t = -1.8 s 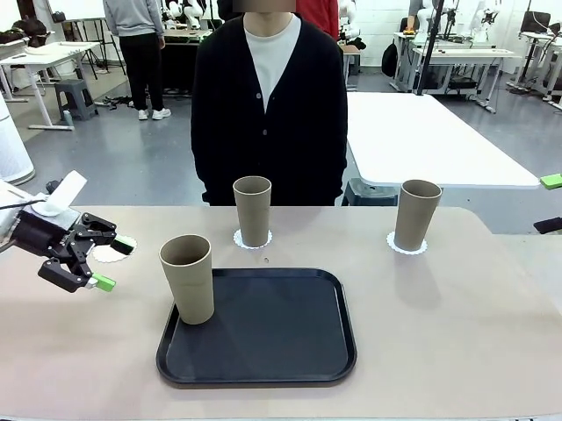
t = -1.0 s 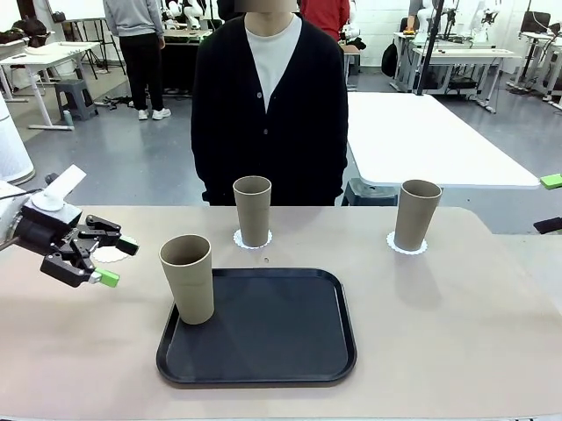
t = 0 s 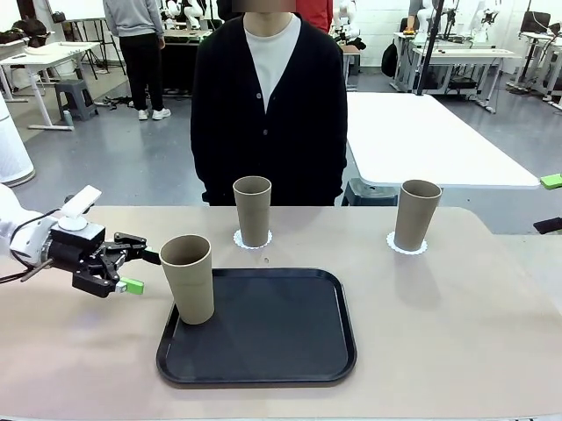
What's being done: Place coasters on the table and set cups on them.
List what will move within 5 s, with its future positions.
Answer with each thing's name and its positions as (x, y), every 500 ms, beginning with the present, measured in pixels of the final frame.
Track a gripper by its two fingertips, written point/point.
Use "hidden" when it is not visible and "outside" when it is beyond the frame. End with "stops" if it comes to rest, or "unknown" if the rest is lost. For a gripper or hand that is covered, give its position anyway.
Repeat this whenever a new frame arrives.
tan cup: (188, 278) (188, 278) (188, 278) (188, 278) (190, 279) (193, 280) (196, 281) (199, 278) (181, 271) (151, 245) (116, 208)
robot's left gripper: (144, 290)/(164, 261) (155, 293)/(172, 264) (163, 295)/(179, 267) (169, 301)/(185, 273) (178, 306)/(196, 277) (189, 308)/(206, 277) (196, 309)/(212, 278) (215, 294)/(217, 289) (201, 301)/(213, 278) (122, 250)/(151, 225) (90, 205)/(122, 185)

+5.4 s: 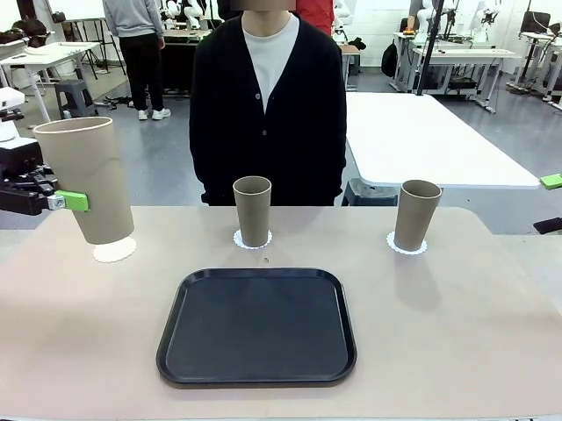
tan cup: (89, 178) (94, 172) (92, 168) (87, 174) (84, 182) (86, 185) (92, 195) (98, 206) (103, 215) stops
robot's left gripper: (90, 206)/(123, 185) (103, 193)/(123, 172) (103, 185)/(112, 171) (91, 192)/(102, 176) (94, 203)/(103, 184) (95, 203)/(104, 184) (104, 214)/(113, 194) (107, 228)/(117, 209) (109, 234)/(119, 215) stops

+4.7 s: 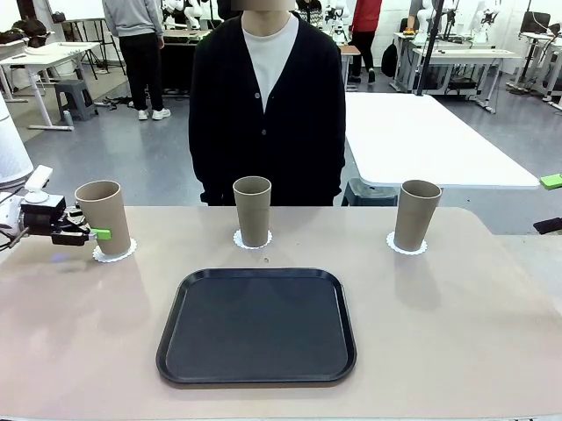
robot's left gripper: (112, 236)/(121, 217) (112, 236)/(122, 219) (112, 237)/(121, 219) (109, 237)/(120, 218) (107, 241)/(118, 221) (102, 244)/(113, 223) (84, 250)/(96, 228) (21, 218)/(33, 190) outside (15, 189)/(19, 170) (24, 190)/(25, 172)

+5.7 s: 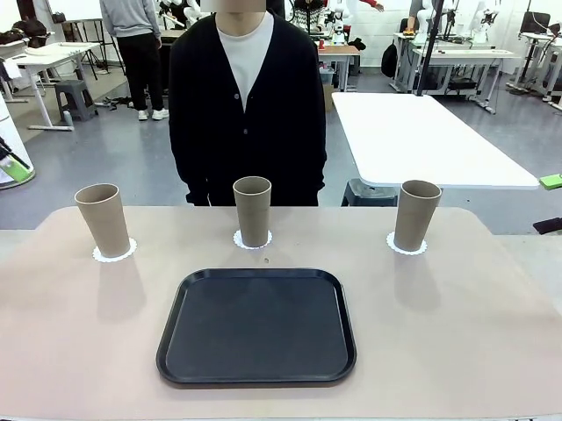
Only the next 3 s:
robot's left gripper: (22, 179)/(24, 176) outside outside outside outside stops

